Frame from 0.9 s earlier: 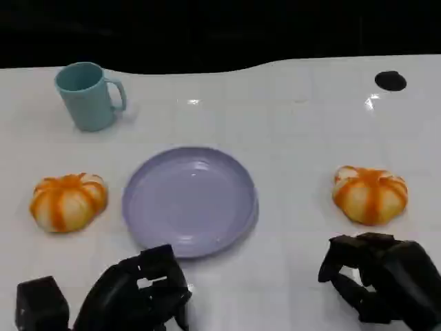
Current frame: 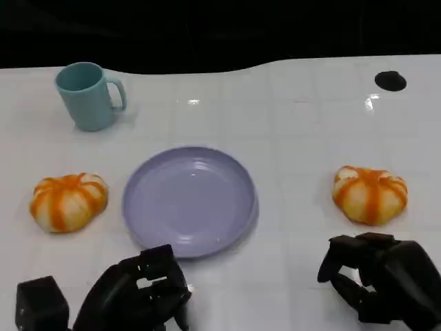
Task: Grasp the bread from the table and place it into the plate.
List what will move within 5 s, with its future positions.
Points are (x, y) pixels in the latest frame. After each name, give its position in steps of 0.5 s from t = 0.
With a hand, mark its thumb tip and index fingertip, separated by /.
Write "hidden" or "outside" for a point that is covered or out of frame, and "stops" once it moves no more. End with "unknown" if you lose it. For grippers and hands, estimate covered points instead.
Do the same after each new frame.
orange-striped bread bun: (370, 195) (370, 195) (370, 195) (370, 195) (370, 195) (370, 195) (363, 191) (334, 175) (291, 168) (241, 175) (213, 180)
right robot hand: (332, 277)/(321, 279) (335, 254)/(320, 232) (350, 240)/(334, 191) (365, 234)/(349, 167) (368, 231)/(350, 166) (362, 230)/(346, 174) (351, 218)/(337, 176) (324, 206)/(310, 164) (283, 202)/(268, 161) (236, 210)/(217, 166) (210, 214)/(184, 163)

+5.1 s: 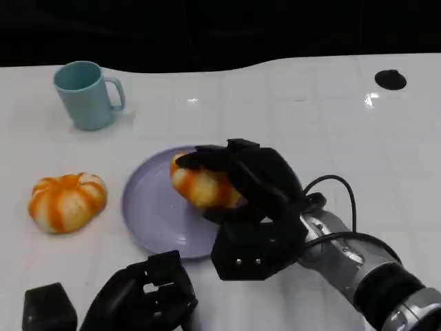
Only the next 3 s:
orange-striped bread bun: (207, 181) (190, 204) (180, 218) stops
right robot hand: (205, 214)/(178, 162) (208, 213)/(184, 153) (228, 219)/(207, 164) (275, 234)/(256, 205) (321, 250)/(305, 246) (336, 272)/(320, 273) (341, 268)/(327, 267)

